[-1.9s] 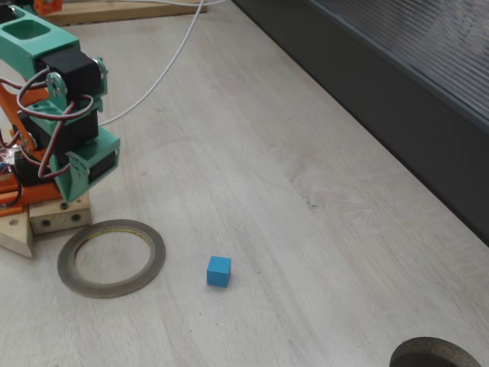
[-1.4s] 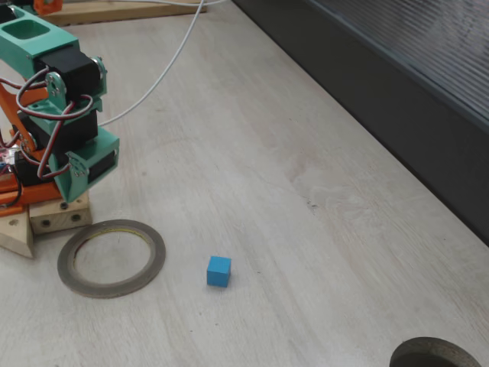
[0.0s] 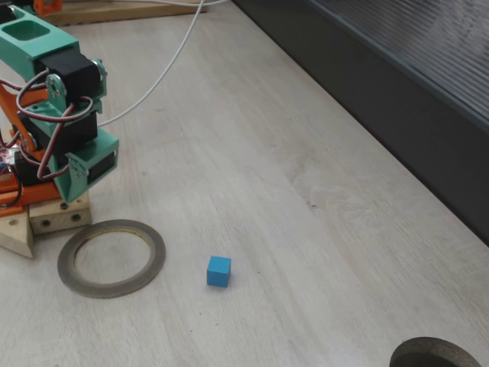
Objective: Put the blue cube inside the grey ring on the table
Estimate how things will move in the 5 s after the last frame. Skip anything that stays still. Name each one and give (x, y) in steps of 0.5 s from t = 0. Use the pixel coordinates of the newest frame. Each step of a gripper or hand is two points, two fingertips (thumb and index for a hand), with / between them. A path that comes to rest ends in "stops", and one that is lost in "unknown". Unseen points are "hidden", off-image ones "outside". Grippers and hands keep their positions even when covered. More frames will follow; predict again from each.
gripper: (72, 201)/(72, 201) (72, 201)/(72, 201) (73, 201)/(73, 201) (88, 202)/(88, 202) (95, 199)/(95, 199) (99, 207)/(99, 207) (133, 229)/(133, 229) (186, 220)/(186, 220) (213, 232)/(213, 232) (198, 250)/(198, 250) (196, 253)/(196, 253)

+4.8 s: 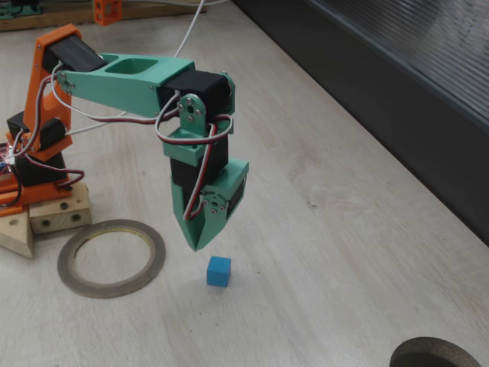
gripper: (196, 252)/(196, 252) (196, 253)/(196, 253) (196, 253)/(196, 253) (196, 253)/(196, 253) (194, 253)/(222, 267) (187, 250)/(217, 267) (183, 260)/(212, 278) stops

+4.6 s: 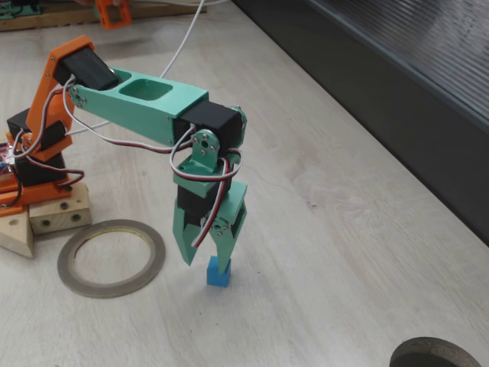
hand on the left: (95, 2)/(89, 5) (96, 2)/(90, 5) (96, 2)/(91, 5) (96, 2)/(91, 7) (95, 4)/(90, 11) (93, 8)/(89, 17) (92, 10)/(89, 19) (93, 12)/(89, 22) (97, 14)/(93, 23) (100, 15)/(96, 25) (101, 15)/(98, 25)
hand on the right: (113, 1)/(116, 5) outside outside outside (115, 4)/(120, 9) (112, 9)/(118, 17) (111, 12)/(117, 20) (111, 15)/(117, 23) (117, 17)/(123, 25) (122, 19)/(128, 27) (124, 19)/(128, 28)
gripper: (183, 260)/(213, 276) (183, 260)/(213, 276) (183, 260)/(214, 275) (183, 260)/(227, 282) (183, 260)/(228, 283) (183, 260)/(228, 283) (180, 263)/(224, 287) (171, 272)/(215, 299) (171, 272)/(214, 299) (168, 276)/(210, 304) (172, 279)/(214, 306)

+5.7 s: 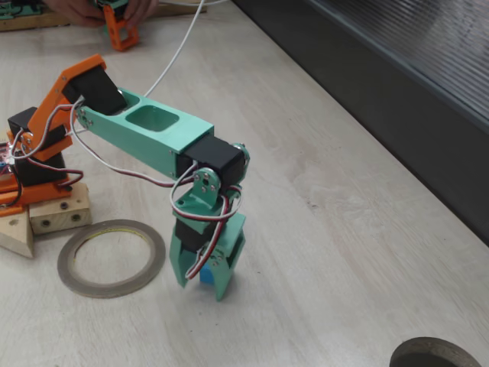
blue cube: (212, 271) (203, 269) (196, 268) (202, 264) (199, 239) (185, 215) (181, 200) (151, 184) (119, 174) (100, 188) (103, 204)
hand on the right: (125, 18)/(128, 28) (125, 16)/(128, 26) (124, 11)/(125, 22) outside outside outside outside outside outside outside (61, 2)/(60, 10)
gripper: (176, 281)/(211, 302) (178, 285)/(188, 290) (184, 290)/(194, 296) (187, 289)/(197, 294) (195, 273)/(206, 277) (170, 241)/(181, 246) (171, 231)/(182, 236) (143, 208)/(153, 213) (109, 196)/(119, 202) (86, 207)/(94, 214) (89, 222)/(97, 230)

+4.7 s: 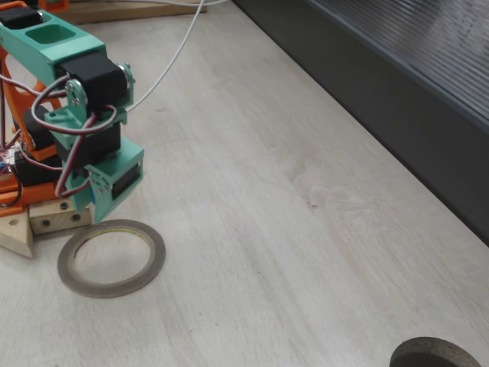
blue cube: (99, 194) (106, 210) (105, 215) (104, 218) (105, 221) (105, 221) (108, 224) (118, 236) (107, 245) stops
gripper: (85, 212)/(93, 220) (93, 230)/(101, 237) (95, 238)/(103, 245) (92, 241)/(100, 247) (92, 241)/(100, 248) (92, 241)/(100, 248) (93, 241)/(100, 248) (92, 242)/(112, 259) (92, 242)/(113, 260) (92, 241)/(113, 260) (94, 241)/(108, 254)

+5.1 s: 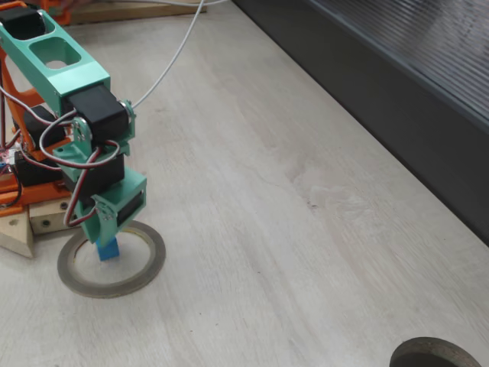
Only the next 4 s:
gripper: (94, 241)/(100, 247) (96, 242)/(96, 242) (78, 213)/(78, 213) (71, 196)/(71, 196) (64, 190)/(64, 190) (64, 190)/(64, 190) (55, 183)/(55, 183) stops

